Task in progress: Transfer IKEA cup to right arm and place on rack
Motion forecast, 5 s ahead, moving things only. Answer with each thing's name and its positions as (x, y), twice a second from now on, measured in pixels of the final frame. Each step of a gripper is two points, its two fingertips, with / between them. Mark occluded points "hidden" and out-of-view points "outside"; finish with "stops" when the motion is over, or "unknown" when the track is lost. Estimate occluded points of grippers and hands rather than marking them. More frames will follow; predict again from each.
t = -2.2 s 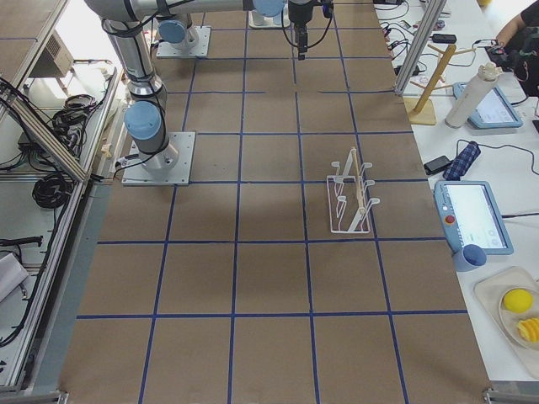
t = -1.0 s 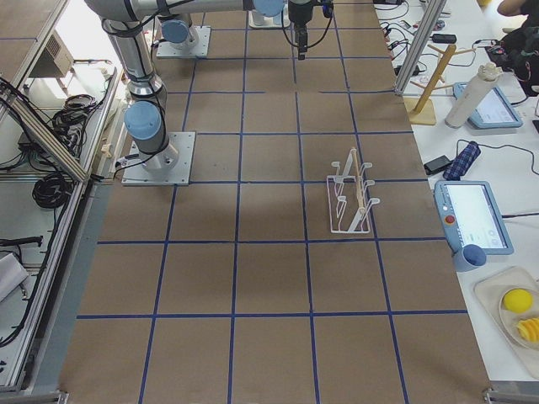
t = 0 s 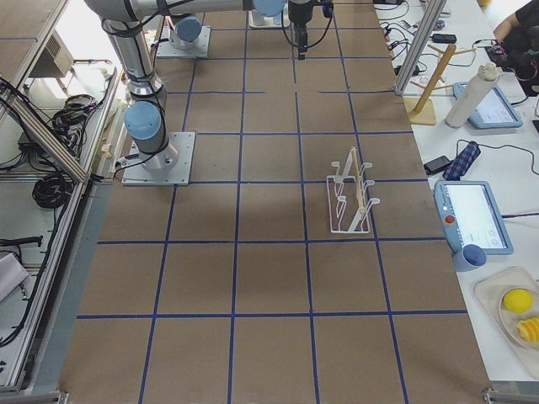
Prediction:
right gripper: (302, 60)/(302, 55) (302, 60)/(302, 55) (302, 60)/(302, 55) (302, 60)/(302, 55) (302, 60)/(302, 55) (302, 60)/(302, 55) (304, 61)/(304, 56) (305, 63)/(305, 58) (303, 80)/(303, 74) (289, 103)/(290, 97) (274, 115)/(273, 108)

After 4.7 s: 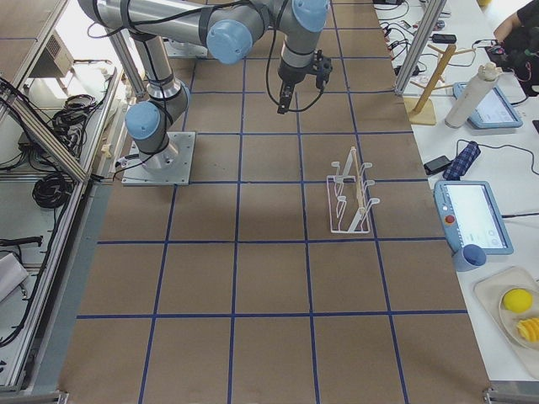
right gripper: (280, 114)/(282, 107) (269, 116)/(267, 110) (258, 116)/(253, 111) (271, 92)/(261, 92) (289, 55)/(278, 55) (296, 45)/(286, 45) (301, 41)/(291, 41) (306, 36)/(297, 36) (308, 35)/(299, 35) stops
left gripper: outside outside outside (275, 14)/(280, 17) (290, 27)/(297, 28) (294, 29)/(302, 29) (296, 29)/(304, 29) stops

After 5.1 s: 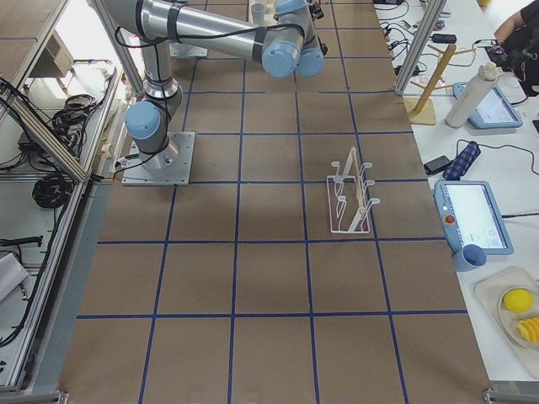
light blue cup: hidden hidden hidden hidden hidden (325, 135) (329, 146) (332, 157) (335, 166) (333, 171) (332, 173)
right gripper: (308, 35)/(302, 35) (308, 37)/(302, 38) (311, 49)/(306, 50) (318, 81)/(315, 78) (326, 112)/(324, 106) (332, 138)/(332, 129) (336, 148)/(336, 139) (339, 159)/(340, 150) (342, 161)/(343, 153) (344, 140)/(345, 132) (331, 101)/(331, 93)
left gripper: (297, 29)/(308, 29) (298, 26)/(309, 26) (298, 23)/(309, 23) (299, 21)/(309, 21) (299, 20)/(309, 20) (300, 19)/(309, 19) outside outside outside outside outside

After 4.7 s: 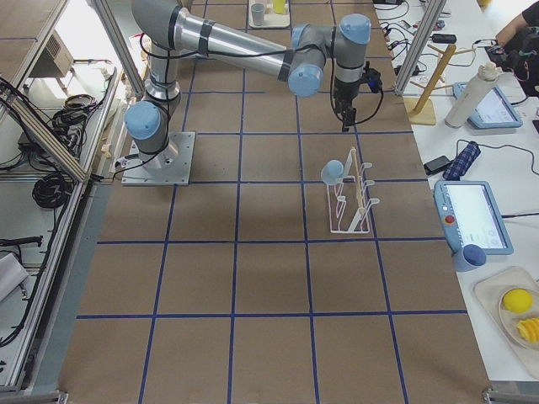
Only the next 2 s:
right gripper: (345, 131)/(346, 123) (320, 79)/(321, 72) (307, 68)/(308, 62) (296, 62)/(297, 56) (289, 58)/(290, 53)

